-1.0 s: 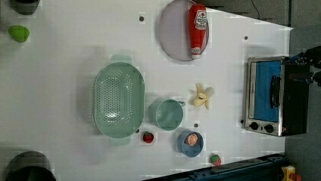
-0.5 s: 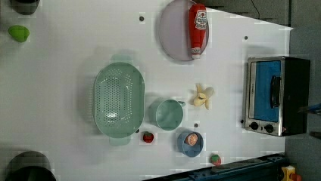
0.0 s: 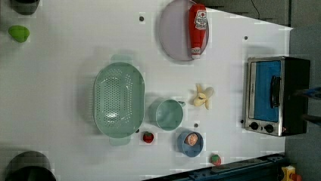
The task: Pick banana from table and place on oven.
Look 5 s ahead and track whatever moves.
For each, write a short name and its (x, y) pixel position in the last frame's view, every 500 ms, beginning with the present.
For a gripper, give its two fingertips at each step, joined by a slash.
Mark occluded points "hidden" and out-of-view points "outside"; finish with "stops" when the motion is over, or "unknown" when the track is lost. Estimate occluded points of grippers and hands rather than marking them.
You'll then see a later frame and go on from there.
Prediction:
peeled toy banana: (203, 96) (203, 97) (203, 97) (203, 97) (209, 97) (238, 93) (289, 83) (314, 85) (312, 95) (306, 101) (302, 105)
robot gripper: (294, 93)/(301, 117) (263, 94)/(271, 113) (232, 95)/(241, 109) (201, 96)/(211, 105) (205, 97)/(214, 102) (235, 92)/(244, 96) (287, 80)/(296, 85) (314, 82)/(319, 86) (311, 94)/(318, 97) (304, 100)/(310, 103) (305, 92)/(317, 105)

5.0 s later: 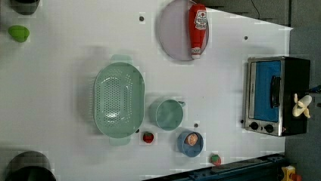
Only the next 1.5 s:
robot gripper: (305, 91)/(318, 105) (309, 78)/(317, 92) outside outside

